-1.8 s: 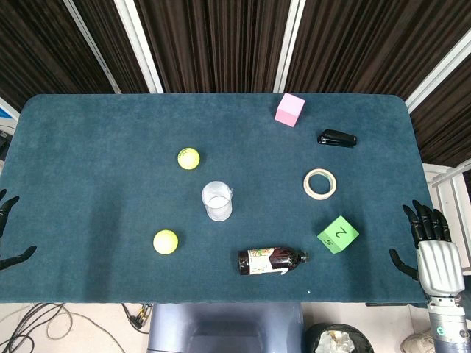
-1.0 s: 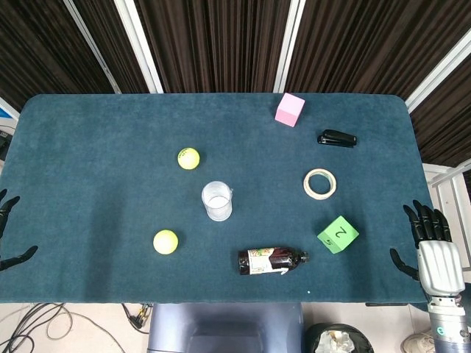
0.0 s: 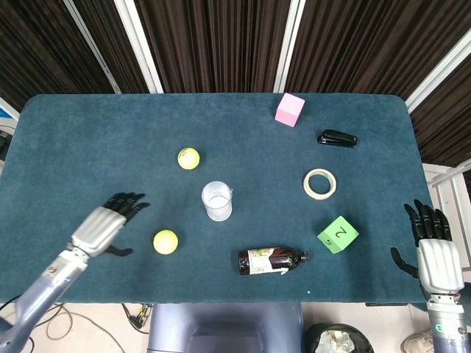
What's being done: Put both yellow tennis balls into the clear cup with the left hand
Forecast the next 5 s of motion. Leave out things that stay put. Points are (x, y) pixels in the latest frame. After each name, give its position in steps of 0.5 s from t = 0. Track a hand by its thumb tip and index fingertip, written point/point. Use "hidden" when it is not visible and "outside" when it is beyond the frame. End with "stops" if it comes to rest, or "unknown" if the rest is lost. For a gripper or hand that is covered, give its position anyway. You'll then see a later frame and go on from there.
yellow tennis ball: (166, 242) (166, 242) (166, 242) (165, 237) (167, 210) (191, 192) (209, 190) (215, 197) (217, 203) stops
left robot hand: (132, 251)/(149, 204) (161, 261)/(185, 221) (165, 258)/(185, 227) (168, 250)/(182, 227) (173, 222)/(183, 199) (197, 205)/(207, 180) (213, 203)/(225, 179) (214, 206)/(229, 179) (194, 194)/(207, 161) (165, 175)/(174, 135) (163, 174)/(172, 135)

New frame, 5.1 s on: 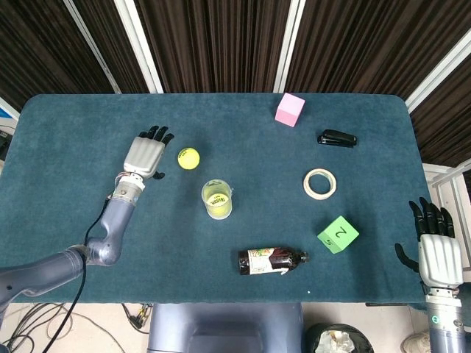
yellow tennis ball: (188, 158) (188, 158) (189, 159) (191, 160) (192, 158) (195, 151) (208, 151) (198, 160) (197, 176) (209, 191) (215, 195)
left robot hand: (164, 174)/(174, 136) (174, 177)/(184, 140) (185, 178)/(197, 148) (189, 175)/(199, 149) (191, 172)/(203, 148) (193, 165)/(205, 140) (205, 165)/(217, 140) (195, 174)/(208, 147) (193, 190)/(208, 164) (202, 206)/(219, 179) (203, 209)/(220, 179)
right robot hand: (397, 244)/(410, 201) (398, 243)/(411, 201) (400, 243)/(414, 201) (401, 243)/(415, 201) (402, 243)/(416, 201) (402, 243)/(418, 201) (402, 243)/(417, 200) (402, 242)/(419, 200) stops

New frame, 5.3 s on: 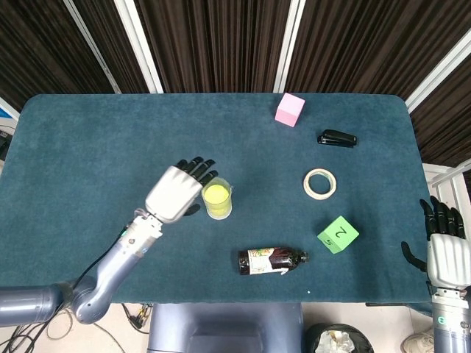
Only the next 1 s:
left robot hand: (199, 206)/(217, 173) (106, 220)/(108, 179) (72, 234)/(70, 190)

